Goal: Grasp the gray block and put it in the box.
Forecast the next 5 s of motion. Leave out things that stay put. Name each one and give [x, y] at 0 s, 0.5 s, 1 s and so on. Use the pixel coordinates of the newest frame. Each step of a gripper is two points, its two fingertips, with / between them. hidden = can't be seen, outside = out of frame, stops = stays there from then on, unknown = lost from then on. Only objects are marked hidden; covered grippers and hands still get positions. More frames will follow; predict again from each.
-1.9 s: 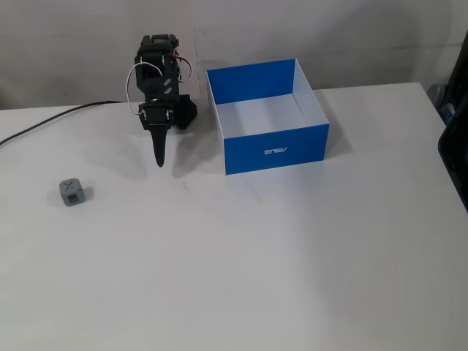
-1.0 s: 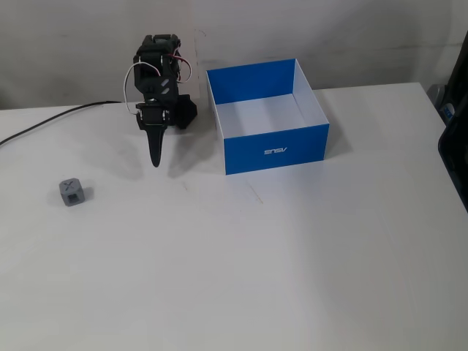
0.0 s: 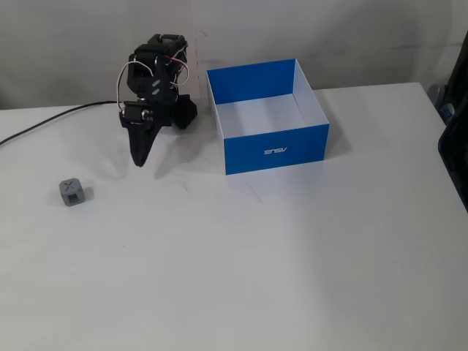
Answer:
black robot gripper: [139, 166]/[140, 166] [110, 161]/[123, 163] [96, 157]/[118, 162] [86, 153]/[112, 160] [83, 154]/[110, 162] [87, 159]/[115, 164] [88, 166]/[117, 168] [78, 167]/[110, 170] [69, 169]/[103, 171] [60, 170]/[97, 173] [51, 173]/[92, 177]

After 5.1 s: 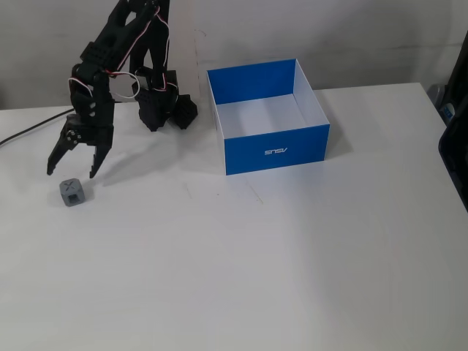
gray block: [72, 192] [72, 192] [72, 192] [76, 190] [80, 189] [88, 183] [99, 174] [122, 160] [153, 142] [174, 115] [201, 89]
black robot gripper: [49, 174]/[91, 178] [48, 181]/[89, 182] [49, 189]/[91, 187] [57, 190]/[92, 188] [65, 192]/[93, 188] [76, 187]/[100, 183] [88, 179]/[111, 172] [114, 165]/[131, 158] [148, 147]/[157, 141] [173, 118]/[176, 113] [204, 88]/[200, 88]

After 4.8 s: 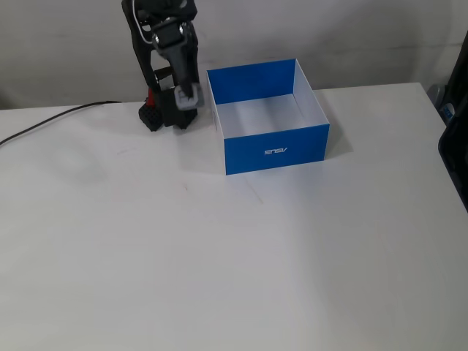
gray block: [189, 97] [220, 78] [250, 50] [265, 48] [268, 115] [273, 102] stops
black robot gripper: [189, 97]/[189, 95] [225, 76]/[218, 78] [257, 45]/[245, 50] [274, 43]/[259, 48] [285, 55]/[260, 59] [272, 69]/[255, 67] [233, 87]/[223, 86] [195, 105]/[190, 104] [156, 123]/[157, 123] [156, 138]/[157, 138] [157, 153]/[158, 153]

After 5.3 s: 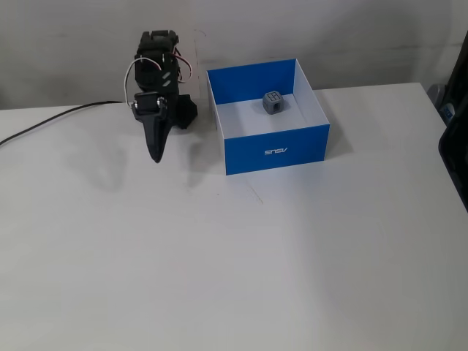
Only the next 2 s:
black robot gripper: [157, 162]/[158, 162] [164, 163]/[165, 163] [170, 165]/[172, 165] stops

